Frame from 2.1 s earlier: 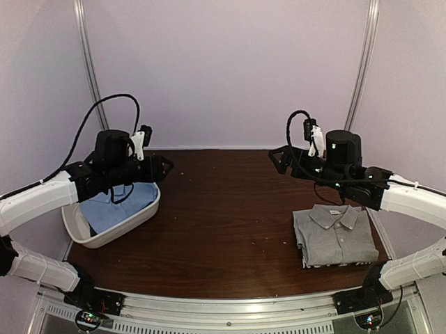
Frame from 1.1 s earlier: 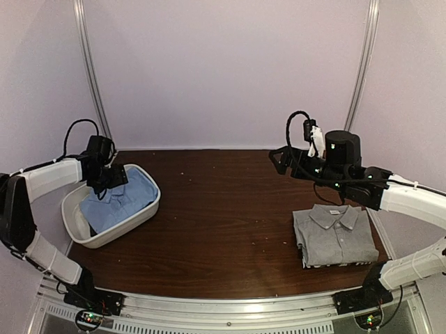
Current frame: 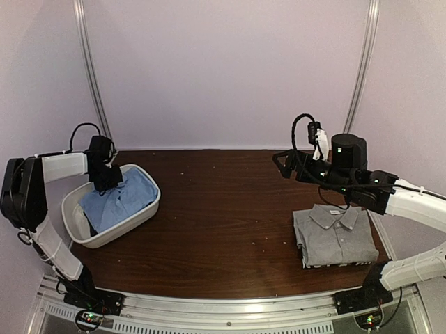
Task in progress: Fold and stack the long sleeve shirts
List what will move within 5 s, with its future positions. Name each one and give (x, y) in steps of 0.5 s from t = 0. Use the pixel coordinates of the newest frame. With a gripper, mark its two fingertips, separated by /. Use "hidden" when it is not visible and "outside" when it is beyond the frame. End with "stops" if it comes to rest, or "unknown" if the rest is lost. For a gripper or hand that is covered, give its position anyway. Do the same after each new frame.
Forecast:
light blue long sleeve shirt: (118, 198) (124, 148) (238, 128) (251, 204) (249, 207) (249, 207) (248, 208) (236, 213) stops
robot's left gripper: (116, 184)/(117, 184) (151, 109)/(152, 109) (223, 42)/(224, 42) (198, 156)/(206, 156) (191, 151)/(205, 151) (193, 207)/(206, 207) (192, 211)/(202, 210) (180, 200)/(192, 197) (196, 203)/(211, 202) (243, 195)/(260, 201) (250, 207)/(266, 215)
robot's right gripper: (273, 157)/(296, 162) (273, 157)/(295, 162) (284, 148)/(307, 154) (291, 154)/(315, 160) (265, 195)/(288, 193) (255, 225)/(271, 221) (245, 224)/(246, 224) (193, 233)/(205, 230) (228, 187)/(250, 186) (275, 193)/(297, 198) (281, 212)/(299, 222)

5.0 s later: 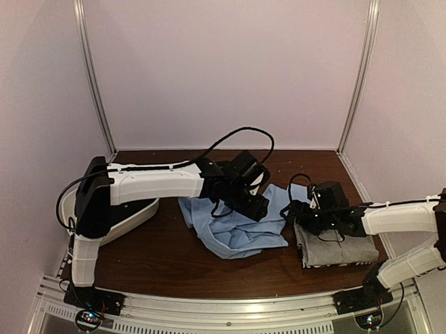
light blue long sleeve shirt: (236, 213) (236, 213) (235, 213) (232, 213) (229, 214) (226, 211) (224, 209) (223, 209) (223, 208) (226, 202) (236, 185)
robot's left gripper: (250, 207)/(266, 215) (245, 208)/(261, 216) (244, 205)/(262, 214) (240, 193)/(261, 203) (234, 185)/(240, 187) (205, 161)/(206, 161) (178, 151)/(178, 151) (173, 153)/(173, 153) (172, 152)/(172, 152) (161, 151)/(161, 151) (146, 137)/(147, 136)
robot's right gripper: (281, 213)/(299, 222) (285, 208)/(294, 216) (282, 189)/(282, 189) (253, 172)/(253, 172) (242, 171)/(242, 171) (251, 163)/(263, 169) (252, 188)/(270, 189) (244, 201)/(260, 197) (245, 205)/(249, 204) (265, 177)/(265, 177) (299, 138)/(299, 138)

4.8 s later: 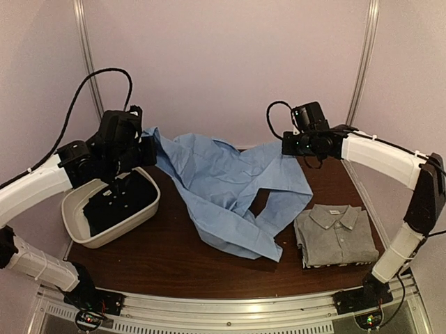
light blue long sleeve shirt: (231, 189) (241, 180) (230, 183) (230, 183) (230, 183) (230, 183) (230, 183) (229, 183) (226, 185) (223, 191) (223, 191)
white plastic basket: (111, 205) (111, 205) (111, 205) (111, 205) (111, 205) (111, 205) (111, 205) (110, 203) (108, 196) (106, 188) (106, 188)
folded black shirt: (119, 202) (119, 202) (119, 202) (119, 202) (119, 202) (119, 202) (119, 202) (118, 199) (114, 192) (111, 184) (111, 184)
robot's left gripper: (150, 146)/(151, 146) (146, 130)/(146, 130) (153, 152)/(166, 149) (166, 168)/(183, 166) (163, 203)/(179, 201) (165, 202)/(180, 201) (167, 204)/(181, 202) (163, 203)/(177, 202) (151, 182)/(165, 179) (148, 172)/(162, 169) (173, 171)/(188, 171)
robot's right gripper: (288, 145)/(288, 145) (317, 119)/(317, 119) (302, 135)/(317, 137) (265, 173)/(280, 172) (241, 194)/(254, 193) (249, 202)/(260, 202) (241, 203)/(252, 203) (238, 207)/(238, 207) (199, 228)/(199, 228) (183, 256)/(193, 249) (209, 208)/(223, 205)

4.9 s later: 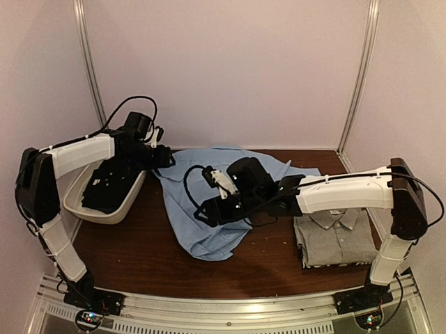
light blue long sleeve shirt: (223, 191) (223, 191) (223, 191) (223, 191) (224, 192) (224, 195) (220, 213) (220, 214) (221, 214) (223, 216) (224, 217)
robot's left gripper: (161, 166)/(176, 164) (193, 204)/(210, 209) (195, 226)/(213, 236) (196, 235)/(204, 240) (190, 229)/(190, 229) (164, 252)/(165, 252) (144, 264)/(160, 268) (162, 224)/(177, 224) (173, 218)/(186, 218) (167, 215)/(180, 214) (166, 214)/(178, 214)
robot's right gripper: (195, 216)/(209, 210) (225, 207)/(242, 205) (239, 199)/(256, 203) (254, 197)/(259, 199) (272, 183)/(272, 183) (279, 185)/(279, 185) (283, 179)/(293, 179) (242, 198)/(253, 195) (241, 235)/(249, 231) (264, 257)/(271, 253) (269, 273)/(276, 269)

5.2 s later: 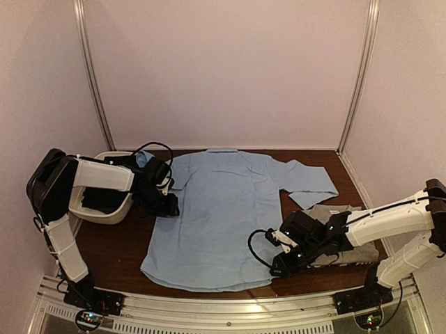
robot's left gripper: (166, 214)/(178, 214) (163, 213)/(175, 213) (161, 204)/(174, 204) (168, 202)/(179, 201) (170, 197)/(181, 196) (172, 189)/(183, 187) (171, 185)/(183, 183) stops
robot's right gripper: (271, 275)/(278, 271) (271, 283)/(279, 278) (262, 240)/(279, 236) (281, 184)/(305, 191) (322, 171)/(340, 183) (333, 181)/(345, 191) (331, 184)/(341, 191) (325, 175)/(325, 175) (266, 163)/(266, 163) (238, 187)/(252, 188) (277, 178)/(292, 182)

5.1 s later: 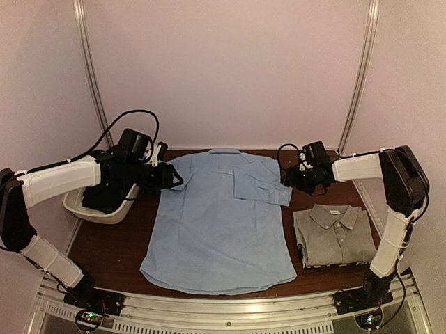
robot's left gripper: (171, 185)/(183, 182) (171, 185)/(183, 182) (173, 185)/(184, 182) (186, 189)/(197, 186) (204, 188)/(218, 187) (211, 191)/(227, 190) (212, 191)/(225, 191) (213, 190)/(214, 190) (201, 174)/(202, 174) (194, 163)/(195, 163) (195, 160)/(196, 160)
robot's right gripper: (281, 181)/(296, 186) (281, 187)/(295, 192) (282, 190)/(288, 193) (279, 181)/(280, 181) (236, 172)/(237, 173) (219, 175)/(220, 176) (214, 177)/(214, 178) (215, 175)/(223, 182) (251, 193)/(265, 198) (271, 254)/(285, 254) (287, 273)/(298, 274)

